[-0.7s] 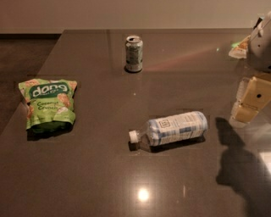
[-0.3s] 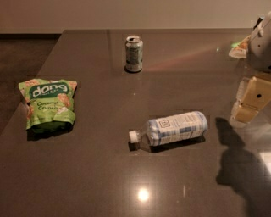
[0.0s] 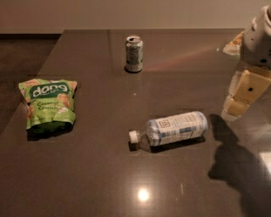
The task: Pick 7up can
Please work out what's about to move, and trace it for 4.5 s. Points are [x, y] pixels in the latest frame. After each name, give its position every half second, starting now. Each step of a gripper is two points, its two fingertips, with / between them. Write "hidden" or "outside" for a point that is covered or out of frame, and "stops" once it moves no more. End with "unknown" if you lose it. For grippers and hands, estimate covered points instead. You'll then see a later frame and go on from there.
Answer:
robot gripper: [228, 119]/[224, 51] [196, 95]/[198, 38] [166, 77]/[177, 28] [147, 67]/[164, 24] [134, 61]/[153, 23] [125, 58]/[146, 24] [119, 60]/[141, 30] [117, 59]/[138, 33] [120, 55]/[134, 38] [125, 49]/[132, 40]

